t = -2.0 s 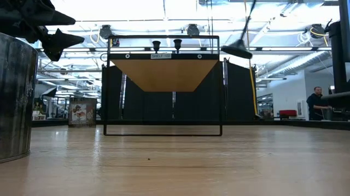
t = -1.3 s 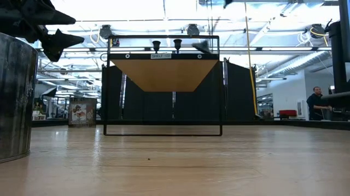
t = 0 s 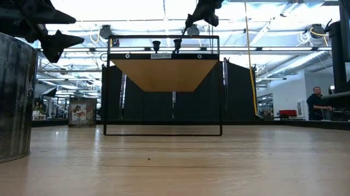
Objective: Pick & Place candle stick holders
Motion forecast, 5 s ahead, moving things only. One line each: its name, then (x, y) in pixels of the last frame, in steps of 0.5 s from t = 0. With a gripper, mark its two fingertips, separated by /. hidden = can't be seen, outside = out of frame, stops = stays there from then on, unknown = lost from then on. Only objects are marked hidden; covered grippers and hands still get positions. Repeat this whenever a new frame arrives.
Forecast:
tall black candlestick holder: (179, 43) (180, 43) (181, 44) (182, 45) (180, 45) (174, 47) (170, 48) stops
robot's left gripper: (84, 40)/(75, 21) (84, 41)/(77, 22) (84, 41)/(77, 22) (84, 41)/(76, 22) (84, 41)/(76, 22) (84, 41)/(76, 22) (84, 41)/(76, 22) (84, 41)/(77, 22) (85, 41)/(77, 23) (86, 43)/(80, 26) (86, 43)/(80, 26)
robot's right gripper: (193, 20)/(193, 20) (193, 21)/(193, 21) (192, 25)/(192, 25) (192, 27)/(192, 27) (191, 26)/(191, 27) (185, 22)/(185, 23) (183, 21)/(183, 22) (203, 16)/(203, 16) (236, 11)/(236, 11) (259, 9)/(259, 9) (277, 14)/(277, 14)

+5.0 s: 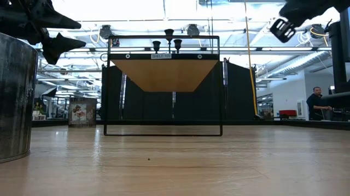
robot's right gripper: (280, 13)/(280, 13) outside outside outside outside outside outside outside outside outside outside

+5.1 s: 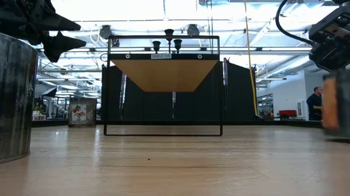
metal tin with orange label: (348, 105) (332, 98) (318, 100) (294, 75) (278, 55) (256, 25) (234, 0) (215, 0) (196, 1) (188, 6) (183, 8)
robot's left gripper: (86, 43)/(79, 27) (86, 43)/(80, 27) (86, 43)/(80, 27) (86, 42)/(80, 27) (87, 36)/(81, 18) (87, 10)/outside (92, 1)/outside (97, 5)/outside (107, 2)/outside outside outside
robot's right gripper: outside outside (330, 102)/(330, 102) (304, 83)/(304, 83) (289, 67)/(289, 67) (266, 40)/(266, 40) (248, 12)/(248, 12) (228, 7)/(228, 8) (209, 10)/(209, 10) (197, 17)/(197, 17) (195, 19)/(195, 19)

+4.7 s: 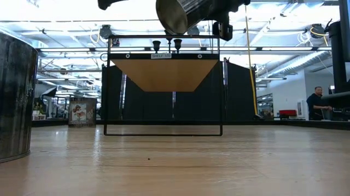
metal tin with orange label: (184, 8) (183, 8) (179, 5) (175, 2) (173, 1) (172, 0) (172, 1) (174, 3) (174, 8) (162, 26) (147, 17)
robot's left gripper: outside outside (175, 12)/outside (182, 17)/outside (180, 21)/outside (182, 18)/outside (181, 21)/outside (186, 29)/outside (186, 31)/(192, 0) (165, 51)/(175, 32) (151, 37)/(162, 25)
robot's right gripper: (195, 19)/(195, 19) (194, 18)/(194, 18) (192, 16)/(192, 16) (186, 8)/(186, 8) (183, 5)/(183, 5) (183, 4)/(183, 4) (183, 5)/(183, 5) (184, 7)/(184, 8) (184, 8)/(184, 10) (187, 2)/(187, 11) (209, 12)/(209, 19)

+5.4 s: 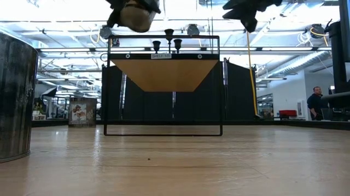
metal tin with orange label: (138, 14) (142, 30) (145, 41) (147, 47) (149, 49) stops
robot's left gripper: (148, 28)/(160, 13) (144, 41)/(158, 28) (151, 57)/(167, 46) (152, 61)/(168, 50) (154, 62)/(171, 50) (155, 60)/(171, 49) (157, 59)/(173, 50) (153, 54)/(169, 44) (146, 35)/(161, 22) (121, 33)/(135, 20) (96, 57)/(114, 44)
robot's right gripper: (223, 10)/(223, 16) outside/(229, 7) stops

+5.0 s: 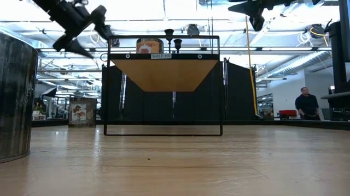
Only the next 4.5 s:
metal tin with snowman label: (83, 112) (83, 112) (83, 112) (83, 112) (83, 112) (83, 112) (83, 112) (83, 112) (87, 112) (87, 104)
robot's left gripper: (96, 57)/(114, 44) (88, 69)/(106, 58) (63, 81)/(88, 72) (61, 81)/(87, 75) (55, 95)/(83, 94) (53, 102)/(81, 102) (66, 108)/(80, 108) (69, 109)/(76, 109) (72, 109)/(72, 109) (74, 100)/(74, 100)

